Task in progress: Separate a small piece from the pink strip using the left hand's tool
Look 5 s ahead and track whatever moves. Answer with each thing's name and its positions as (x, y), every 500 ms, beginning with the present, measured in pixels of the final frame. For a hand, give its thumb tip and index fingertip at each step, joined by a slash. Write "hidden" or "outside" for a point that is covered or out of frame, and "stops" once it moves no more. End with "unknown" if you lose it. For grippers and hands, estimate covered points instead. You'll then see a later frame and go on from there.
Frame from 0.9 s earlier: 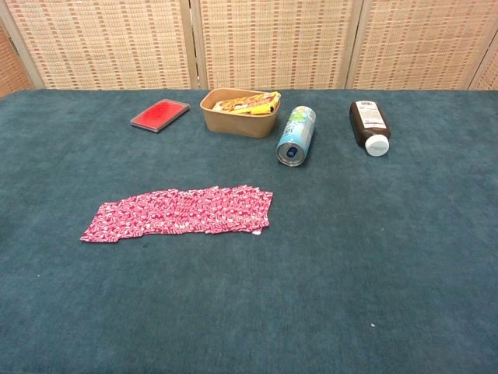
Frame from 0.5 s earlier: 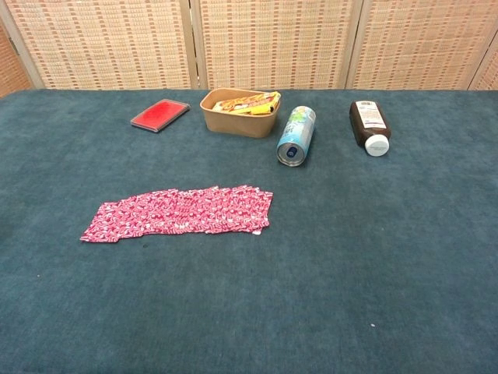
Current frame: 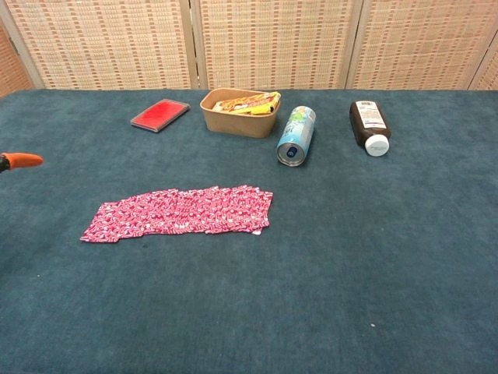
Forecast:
pink patterned playing card: (108, 222) (108, 222) (108, 222) (108, 220) (93, 215) (55, 213) (44, 216) stops
pink patterned playing card: (130, 217) (130, 217) (130, 217) (130, 217) (130, 217) (130, 217) (130, 217) (130, 217) (129, 216) (126, 211) (117, 196)
left robot hand: (0, 189)/(42, 161) (59, 217)/(110, 194) (62, 232)/(112, 213) (61, 239)/(113, 217) (46, 240)/(99, 214) (12, 232)/(62, 212) (12, 221)/(62, 200) (63, 231)/(115, 210) (80, 232)/(130, 213) (77, 230)/(127, 210) (72, 217)/(119, 196)

